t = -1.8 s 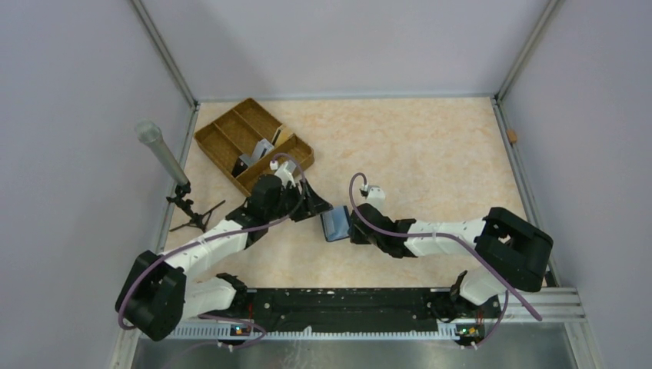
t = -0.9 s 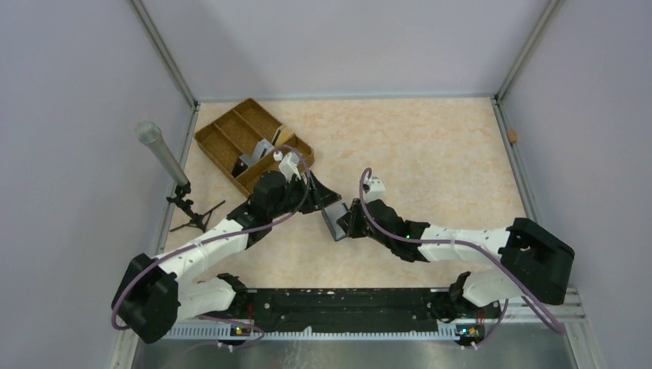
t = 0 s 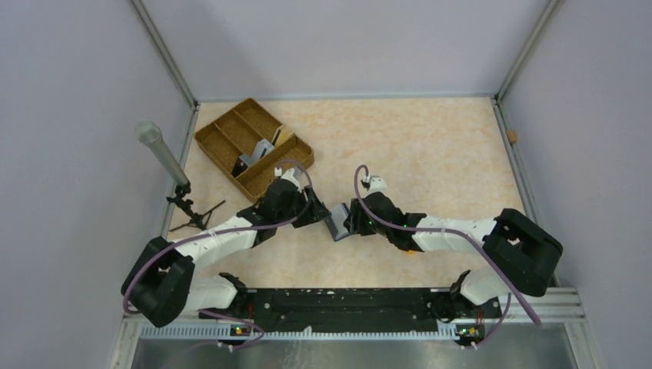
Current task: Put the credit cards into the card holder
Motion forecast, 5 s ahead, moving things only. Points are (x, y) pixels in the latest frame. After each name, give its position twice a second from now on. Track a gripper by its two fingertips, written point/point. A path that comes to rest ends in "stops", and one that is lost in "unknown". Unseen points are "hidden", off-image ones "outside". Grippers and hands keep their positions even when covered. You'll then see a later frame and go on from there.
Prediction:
blue card holder: (339, 221) (323, 225) (318, 225) (317, 225) (326, 224) (329, 223) (331, 222) (333, 221) (337, 222) (343, 224) (347, 224)
robot's left gripper: (317, 217)/(330, 213) (323, 215)/(324, 215) (317, 221)/(317, 221) (306, 223)/(313, 221) (298, 226)/(318, 221) (317, 223)/(332, 219) (323, 219)/(330, 217) (314, 216)/(323, 214) (314, 223)/(323, 220) (317, 223)/(325, 221) (329, 221)/(331, 220)
robot's right gripper: (345, 222)/(356, 221) (341, 225)/(346, 224) (337, 224)/(347, 223) (328, 217)/(338, 215) (341, 215)/(342, 215) (345, 209)/(345, 209) (356, 215)/(356, 215) (361, 218)/(361, 218) (372, 223)/(372, 223) (379, 226)/(379, 226) (380, 226)/(380, 226)

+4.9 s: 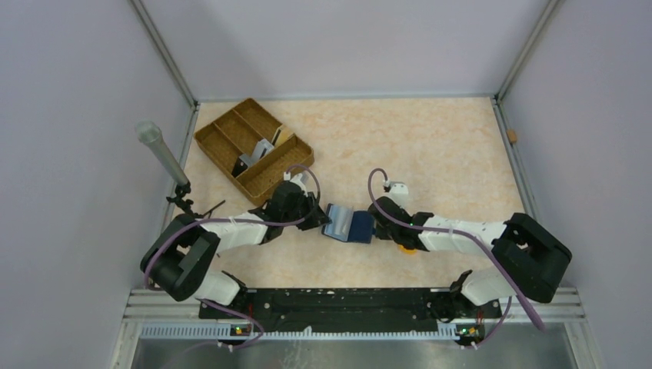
blue card holder: (347, 224) (345, 222) (335, 222) stops
robot's left gripper: (327, 221)/(331, 220) (328, 217)/(328, 217) (319, 217)/(319, 217) (319, 219)/(319, 219) (318, 221)/(318, 221) (317, 220)/(317, 220) (317, 220)/(317, 220) (315, 223)/(315, 223) (305, 228)/(314, 225) (277, 191)/(297, 185) (243, 171)/(261, 160)
robot's right gripper: (380, 227)/(380, 227) (377, 224)/(387, 225) (352, 202)/(361, 202) (324, 214)/(326, 214) (338, 228)/(340, 228) (356, 219)/(364, 219) (320, 217)/(324, 216) (330, 222)/(332, 222) (340, 224)/(344, 224) (339, 226)/(345, 225) (333, 227)/(340, 226)

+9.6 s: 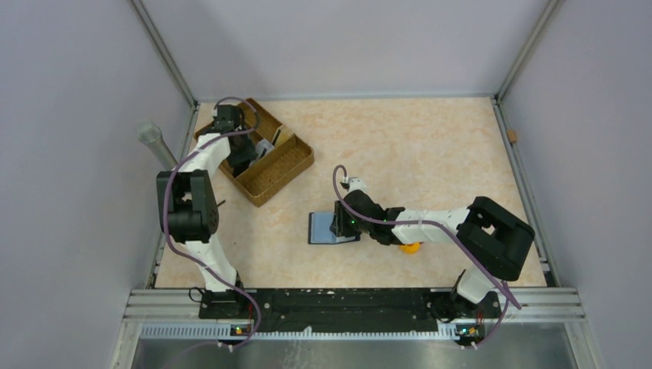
robot's left gripper: (242, 163)/(254, 158) (244, 158)/(249, 156) (237, 160)/(248, 155) (239, 164)/(253, 158) (241, 167)/(255, 161) (244, 164)/(256, 158) (245, 162)/(256, 156) (246, 158)/(253, 155) (248, 158)/(252, 157) (234, 162)/(249, 155) (229, 155)/(240, 148)

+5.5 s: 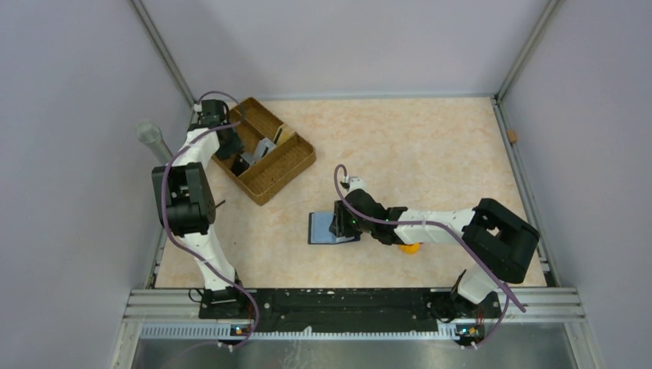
black credit card: (238, 164) (238, 164) (237, 163) (233, 163) (226, 166) (221, 164) (233, 161) (285, 165) (342, 221) (343, 228) (338, 224)
robot's left gripper: (229, 156)/(239, 150) (229, 156)/(236, 152) (227, 158)/(234, 154) (222, 165)/(230, 161) (224, 173)/(229, 169) (226, 168)/(226, 168) (216, 161)/(216, 161) (279, 163)/(279, 163) (334, 216)/(334, 216) (336, 220)/(336, 220) (324, 208)/(335, 216)
robot's right gripper: (330, 228)/(338, 227) (330, 229)/(338, 227) (330, 229)/(338, 227) (330, 229)/(338, 228) (330, 229)/(337, 228) (331, 228)/(338, 227) (339, 220)/(352, 218) (356, 199)/(372, 191) (349, 214)/(356, 201) (342, 222)/(342, 222) (335, 218)/(335, 218)

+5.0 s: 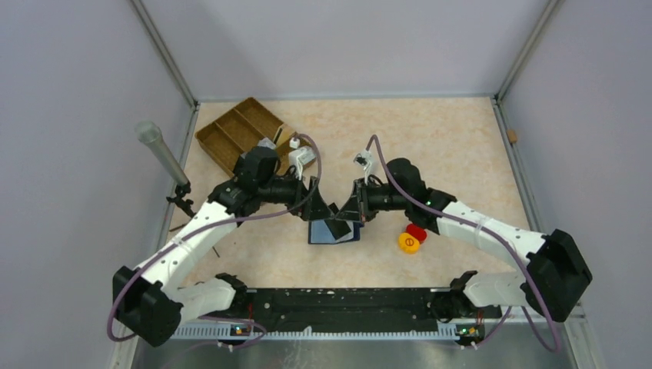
robot's left gripper: (321, 206)/(334, 214) (298, 214)/(316, 210) (305, 227)/(321, 222) (313, 221)/(324, 217) (315, 218)/(323, 216) stops
robot's right gripper: (335, 216)/(335, 216) (319, 223)/(319, 223) (345, 224)/(345, 224) (347, 223)/(347, 223) (346, 220)/(346, 220) (351, 221)/(351, 221) (350, 219)/(350, 219) (344, 219)/(344, 219) (339, 216)/(341, 217) (342, 215)/(353, 218) (343, 219)/(353, 220)

